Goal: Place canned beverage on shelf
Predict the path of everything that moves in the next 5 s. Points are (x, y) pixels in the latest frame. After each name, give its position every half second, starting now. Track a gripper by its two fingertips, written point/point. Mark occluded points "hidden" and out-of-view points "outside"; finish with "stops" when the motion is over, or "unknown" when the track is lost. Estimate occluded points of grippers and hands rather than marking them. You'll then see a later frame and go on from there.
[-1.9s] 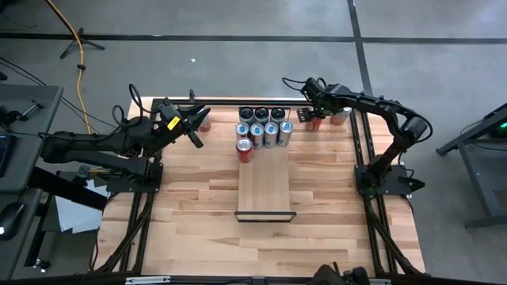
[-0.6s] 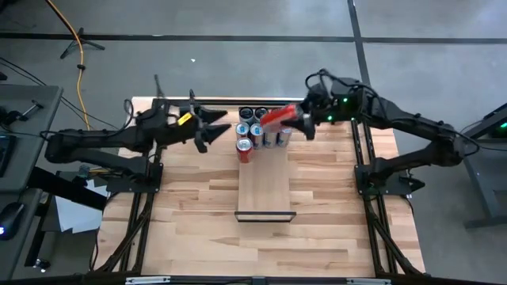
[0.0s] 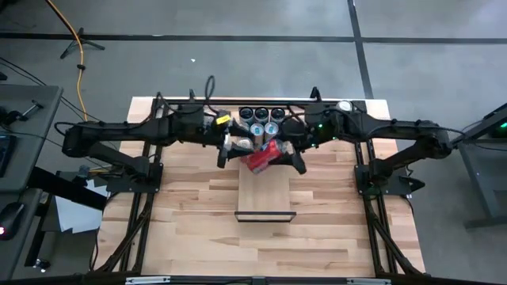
red soda can: (264, 156) (260, 154) (258, 153) (256, 152) (253, 151) (252, 145) (251, 132) (254, 129) (258, 128) (262, 130) (264, 141)
robot's left gripper: (254, 136)/(254, 150) (254, 148)/(253, 160) (255, 151)/(253, 164) (257, 157)/(254, 169) (257, 154)/(256, 163) (239, 131)/(241, 140) (245, 126)/(248, 135) (257, 129)/(259, 137) (257, 127)/(259, 137) (246, 122)/(251, 135) (209, 104)/(217, 115)
robot's right gripper: (270, 160)/(267, 144) (264, 159)/(262, 143) (261, 158)/(259, 142) (260, 159)/(257, 142) (257, 156)/(255, 135) (267, 134)/(271, 115) (262, 133)/(265, 120) (255, 130)/(257, 116) (255, 130)/(256, 118) (263, 124)/(264, 112) (271, 147)/(273, 136)

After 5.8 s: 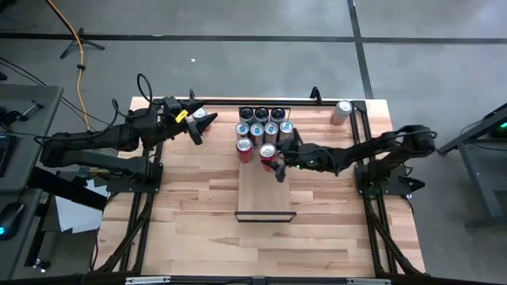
red soda can: (269, 158) (257, 159) (257, 160) (260, 160) (262, 160) stops
robot's right gripper: (262, 160)/(267, 147) (249, 162)/(254, 149) (252, 164)/(257, 150) (258, 164)/(263, 151) (258, 164)/(263, 151) (261, 169)/(268, 154) (266, 173)/(272, 156) (287, 170)/(292, 152) (289, 160)/(297, 149) (281, 145)/(287, 134) (285, 154)/(285, 153)

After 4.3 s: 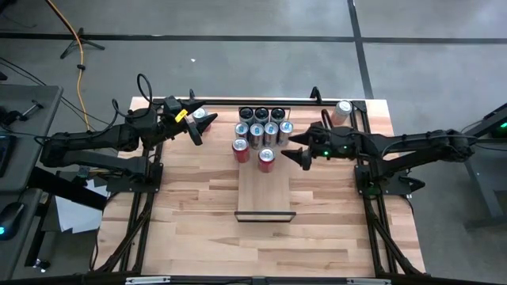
red soda can: (266, 161) (266, 161) (266, 161) (266, 161) (266, 161) (266, 161) (266, 161) (265, 159) (263, 156) (264, 153) (264, 150)
robot's left gripper: (207, 102)/(215, 113) (208, 104)/(216, 115) (210, 141)/(215, 148) (220, 150)/(220, 150) (229, 151)/(229, 151) (236, 151)/(236, 151) (228, 148)/(228, 148) stops
robot's right gripper: (282, 151)/(288, 139) (282, 150)/(285, 141) (284, 163)/(285, 162) (283, 163)/(283, 163) (284, 161)/(284, 161) (284, 161)/(284, 161) (279, 174)/(279, 174) (270, 165)/(270, 165) (263, 168)/(263, 168) (263, 160)/(263, 160) (272, 162)/(272, 162)

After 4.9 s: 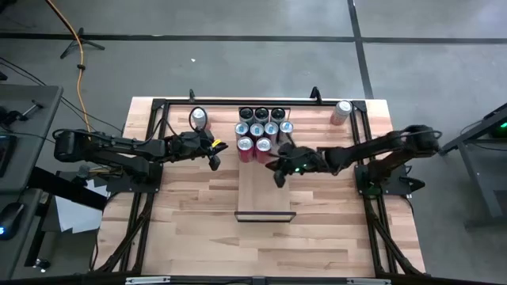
robot's left gripper: (226, 145)/(226, 145) (224, 141)/(224, 141) (209, 108)/(209, 108) (211, 118)/(211, 118) (209, 107)/(210, 109) (204, 101)/(211, 110) (197, 88)/(211, 95) (191, 100)/(206, 103) (192, 112)/(207, 116) stops
robot's right gripper: (265, 165)/(265, 165) (302, 147)/(302, 147) (305, 126)/(305, 126) (301, 127)/(301, 127) (299, 128)/(299, 128) stops

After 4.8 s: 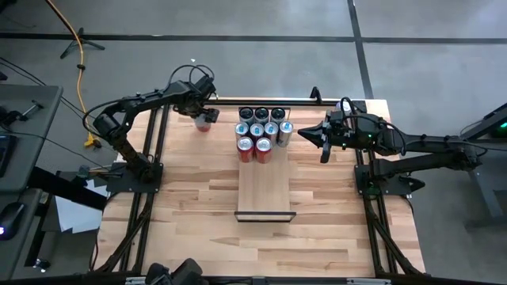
silver and red can: (201, 120) (198, 108) (204, 103) (221, 115) (225, 127) (212, 114) (219, 108) (223, 117) (225, 129) (231, 142) (250, 154)
robot's left gripper: (193, 115)/(208, 119) (197, 115)/(207, 119) (193, 89)/(203, 94) (224, 112)/(226, 127) (223, 116)/(225, 132) (213, 109)/(215, 126) (215, 98)/(218, 117) (225, 96)/(228, 116) (223, 101)/(226, 120) (229, 132)/(230, 147) (247, 144)/(247, 159)
robot's right gripper: (298, 131)/(298, 131) (298, 131)/(298, 131) (296, 123)/(296, 123) (269, 132)/(269, 128) (260, 136)/(267, 127) (244, 130)/(246, 124) (247, 110)/(243, 111) (252, 108)/(244, 111) (251, 118)/(244, 117) (257, 143)/(255, 129) (259, 158)/(257, 138)

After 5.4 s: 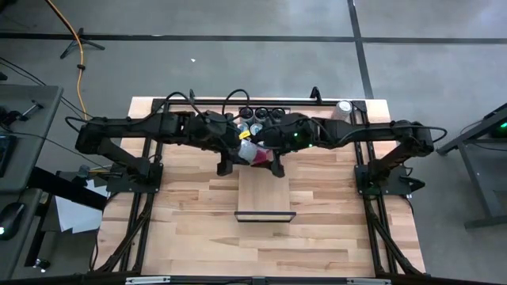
silver and red can: (253, 154) (253, 152) (253, 150) (266, 156) (274, 155) (264, 132) (257, 133) (257, 134) (257, 127) (256, 125) (255, 122)
robot's left gripper: (248, 141)/(248, 156) (250, 139)/(251, 154) (248, 137)/(250, 154) (225, 115)/(231, 134) (228, 126)/(232, 137) (242, 116)/(248, 130) (258, 119)/(263, 135) (256, 120)/(259, 131) (246, 115)/(250, 125) (245, 111)/(248, 120) (245, 111)/(249, 121)
robot's right gripper: (252, 166)/(250, 145) (248, 165)/(247, 144) (247, 161)/(247, 145) (263, 159)/(263, 144) (273, 170)/(274, 157) (256, 137)/(259, 125) (250, 145)/(252, 131) (250, 146)/(252, 131) (256, 137)/(259, 122) stops

